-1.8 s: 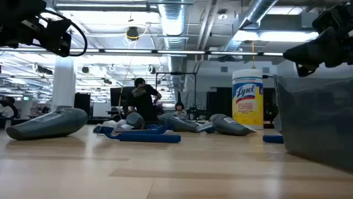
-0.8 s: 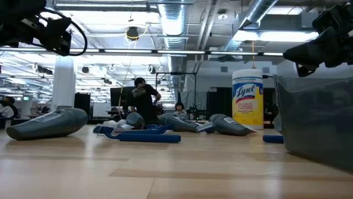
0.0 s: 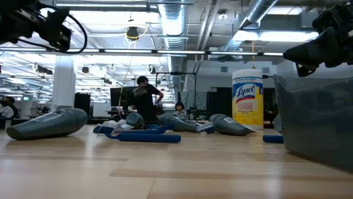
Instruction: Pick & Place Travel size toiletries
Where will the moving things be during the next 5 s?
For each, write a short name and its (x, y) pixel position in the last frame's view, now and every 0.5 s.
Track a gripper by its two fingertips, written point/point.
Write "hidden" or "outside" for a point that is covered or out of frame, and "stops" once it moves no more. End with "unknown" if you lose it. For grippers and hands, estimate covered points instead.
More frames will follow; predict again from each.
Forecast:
robot's left gripper: (68, 10)/outside outside outside outside (119, 10)/outside (91, 79)/(103, 73) (70, 103)/(85, 101) (65, 102)/(86, 100) (57, 116)/(80, 115) (58, 130)/(81, 129) (52, 137)/(72, 137)

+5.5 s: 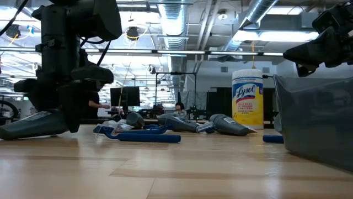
gray toiletry bottle: (39, 124) (41, 88) hidden hidden hidden hidden hidden hidden hidden hidden hidden
robot's left gripper: (55, 134)/(73, 133) (64, 103)/(82, 95) outside outside outside outside (80, 8)/outside (131, 71)/(145, 60) (134, 108)/(150, 105) (133, 106)/(148, 105) (130, 117)/(146, 117)

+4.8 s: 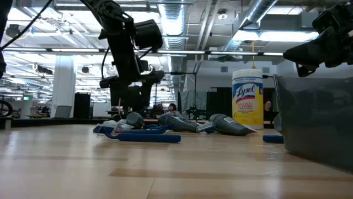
gray toiletry bottle: (135, 121) (135, 121) (134, 119) (139, 105) (136, 56) (108, 19) hidden hidden hidden hidden hidden
robot's left gripper: (133, 108)/(148, 107) (129, 125)/(145, 126) (131, 125)/(144, 126) (135, 112)/(147, 111) (140, 61)/(149, 51) (41, 7)/outside outside outside outside outside (140, 16)/outside

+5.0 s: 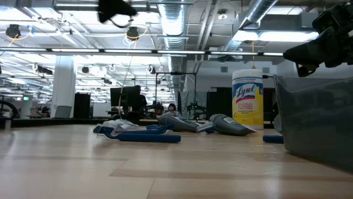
gray toiletry bottle: (178, 123) (178, 123) (178, 123) (177, 123) (178, 123) (179, 123) (180, 113) (176, 90) (151, 39) hidden hidden
robot's left gripper: (140, 16)/outside (169, 69)/(173, 60) (184, 96)/(189, 94) (180, 121)/(181, 123) (175, 127)/(175, 130) (174, 128)/(174, 130) (175, 128)/(175, 130) (179, 93)/(182, 93) (130, 40)/(125, 31) outside outside

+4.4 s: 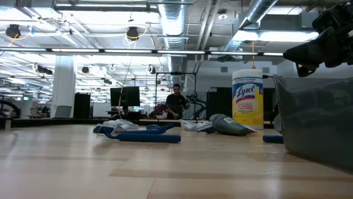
robot's right gripper: (285, 55)/(283, 57) (285, 55)/(283, 57) (285, 55)/(283, 57) (285, 55)/(283, 57) (285, 55)/(283, 57) (285, 55)/(283, 57) (282, 57)/(280, 58) (279, 45)/(277, 48) (272, 34)/(272, 38) (269, 22)/(267, 36) (238, 47)/(250, 65)

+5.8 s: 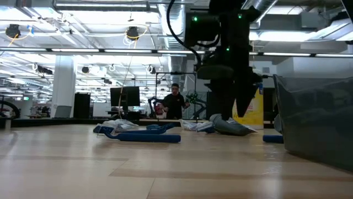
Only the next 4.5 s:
gray toiletry bottle: (228, 125) (228, 125) (226, 125) (224, 125) (223, 125) (214, 104) (197, 49) (186, 12) (184, 9) (186, 7)
blue disposable razor: (212, 128) (212, 128) (210, 128) (209, 128) (205, 128) stops
robot's left gripper: outside outside outside outside outside outside outside outside (163, 16)/outside (178, 14)/outside
robot's right gripper: (226, 120)/(240, 116) (223, 121)/(240, 121) (223, 130)/(240, 130) (223, 138)/(239, 138) (230, 139)/(240, 139) (221, 118)/(229, 119) (197, 35)/(204, 44) (186, 21)/(193, 30) (187, 19)/(193, 28) (189, 17)/(195, 27)

